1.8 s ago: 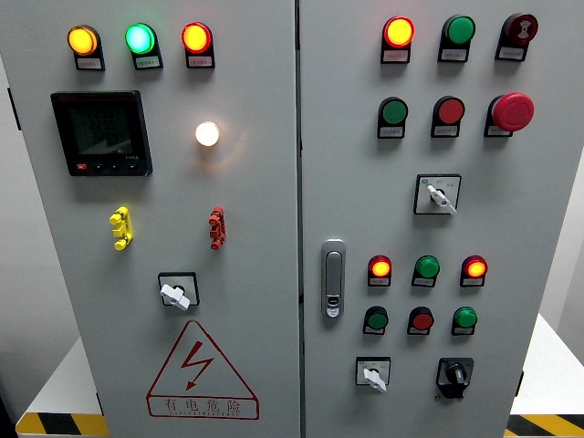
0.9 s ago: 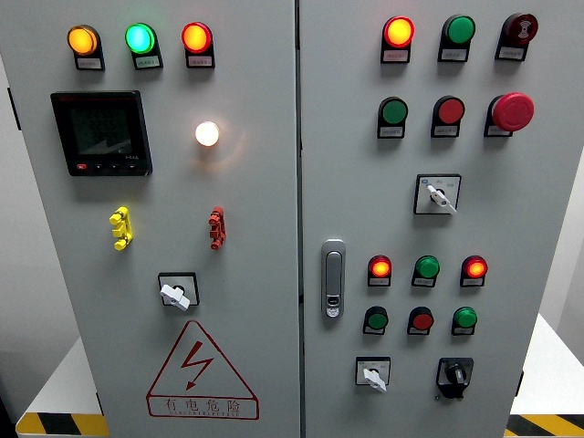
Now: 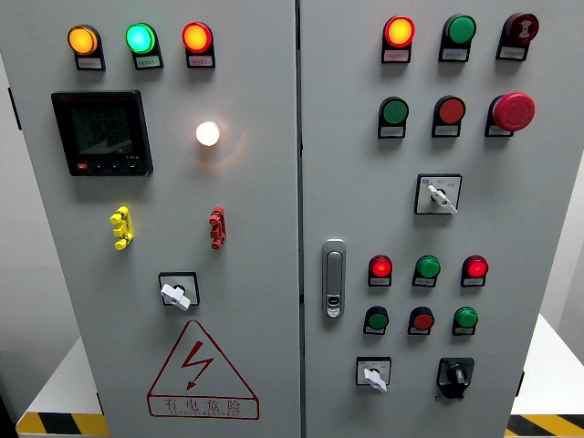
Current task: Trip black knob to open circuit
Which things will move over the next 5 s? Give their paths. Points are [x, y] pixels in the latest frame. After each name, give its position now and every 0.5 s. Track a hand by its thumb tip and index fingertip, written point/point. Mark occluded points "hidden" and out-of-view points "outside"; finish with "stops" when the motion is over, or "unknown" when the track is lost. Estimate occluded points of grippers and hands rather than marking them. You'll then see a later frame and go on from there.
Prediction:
robot hand: outside outside outside outside outside outside outside [474, 436]/[477, 415] [469, 434]/[470, 399] [466, 428]/[466, 393] [462, 424]/[465, 390]

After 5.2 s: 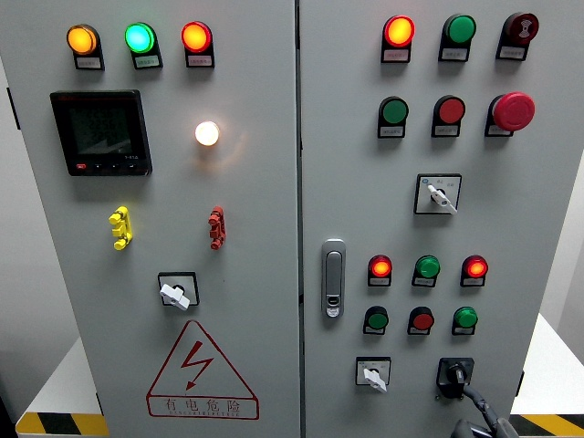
robot hand: [461, 422]/[464, 389] [458, 422]/[463, 389] [454, 424]/[460, 392] [451, 423]/[458, 393] [449, 422]/[457, 393] [447, 422]/[455, 393] [444, 423]/[451, 393] [444, 424]/[450, 394] [449, 425]/[453, 395] [464, 428]/[463, 396] [474, 427]/[474, 394]

